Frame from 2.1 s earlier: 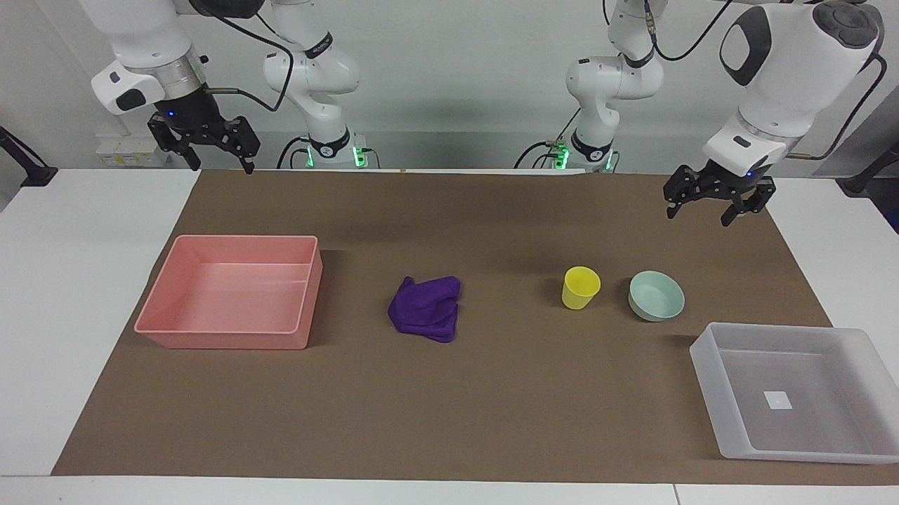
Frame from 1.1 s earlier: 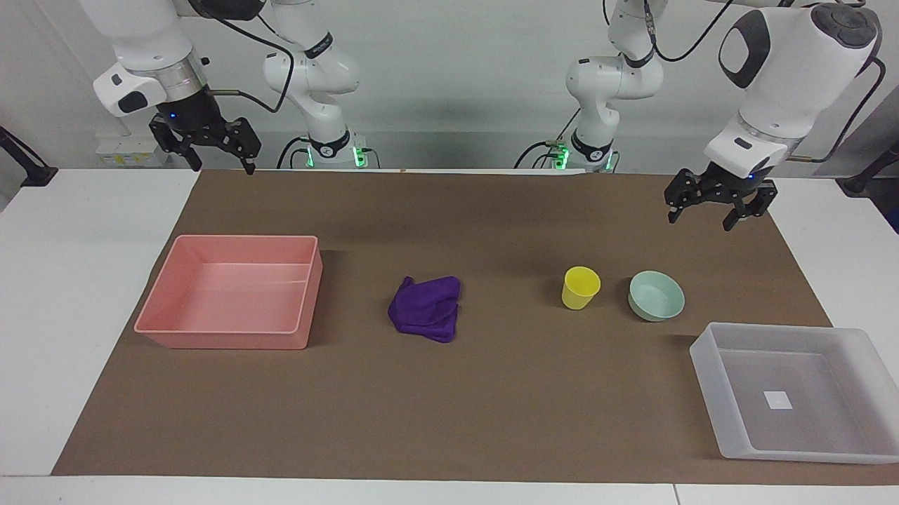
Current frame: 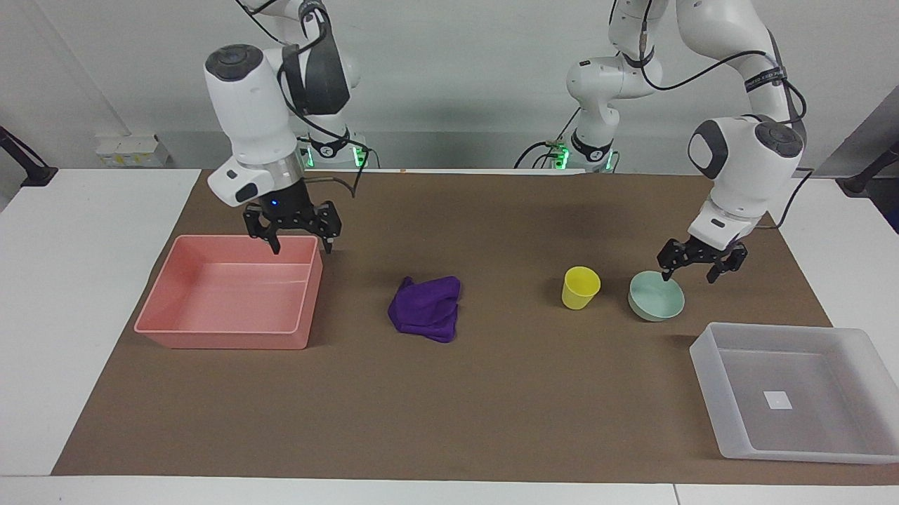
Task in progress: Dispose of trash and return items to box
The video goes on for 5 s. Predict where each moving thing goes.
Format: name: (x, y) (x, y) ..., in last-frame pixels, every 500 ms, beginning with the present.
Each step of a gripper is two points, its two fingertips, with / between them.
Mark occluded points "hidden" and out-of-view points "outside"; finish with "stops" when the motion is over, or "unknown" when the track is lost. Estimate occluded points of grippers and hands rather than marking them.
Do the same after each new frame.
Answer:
purple cloth: (426, 307) (426, 307) (426, 307) (427, 308) (427, 307) (401, 294) (334, 263) (244, 260) (250, 289) (244, 299) (244, 302)
pale green bowl: (656, 296) (656, 296) (656, 296) (655, 299) (698, 308) (757, 342) (783, 384) (778, 397) (768, 394) stops
robot's left gripper: (667, 280)/(709, 281) (656, 298)/(694, 299) (657, 304)/(682, 305) (674, 305)/(675, 305) (723, 308)/(724, 308) (789, 339)/(790, 339) (813, 384)/(815, 384) (804, 393)/(805, 393) (795, 390)/(805, 388) (778, 363)/(821, 356) (680, 310)/(725, 311)
robot's right gripper: (280, 251)/(328, 251) (367, 301)/(410, 300) (411, 313)/(450, 310) (413, 318)/(439, 315) (425, 317)/(428, 316) (395, 293)/(399, 293) (315, 255)/(320, 255) (221, 255)/(226, 255) (236, 288)/(240, 288) (231, 299)/(235, 300) (224, 293)/(255, 296)

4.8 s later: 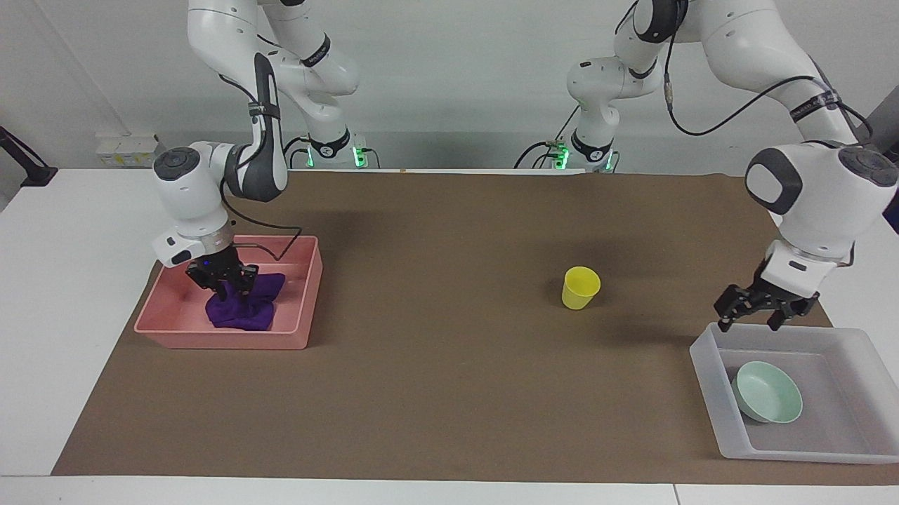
yellow cup: (580, 288) (580, 288) (580, 288) (580, 288) (585, 288) (624, 292) (728, 317) (778, 351) (782, 377) (773, 386) (772, 386)
robot's left gripper: (724, 327)/(770, 326) (626, 299)/(669, 302) (590, 287)/(629, 291) (582, 288)/(613, 291) (597, 291)/(599, 291) (639, 293)/(641, 293) (747, 313)/(748, 313) (814, 341)/(815, 340) (799, 376)/(801, 376) (782, 381)/(793, 378) (753, 350)/(789, 346)
robot's right gripper: (226, 299)/(244, 300) (235, 274)/(277, 280) (238, 223)/(283, 230) (216, 177)/(265, 182) (202, 166)/(253, 169) (200, 168)/(251, 170) (202, 168)/(253, 170) stops

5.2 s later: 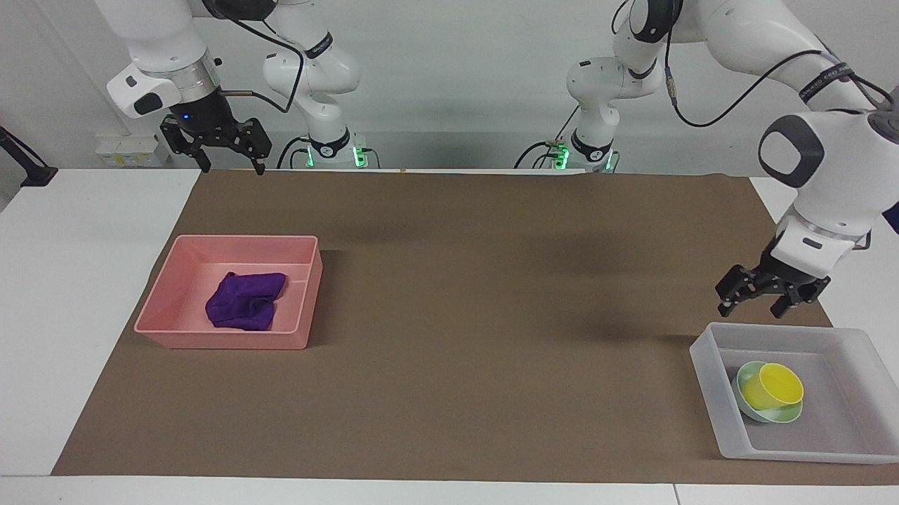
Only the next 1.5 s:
robot's left gripper: (727, 312)/(775, 313) (674, 240)/(726, 246) (669, 215)/(720, 221) (665, 211)/(715, 216)

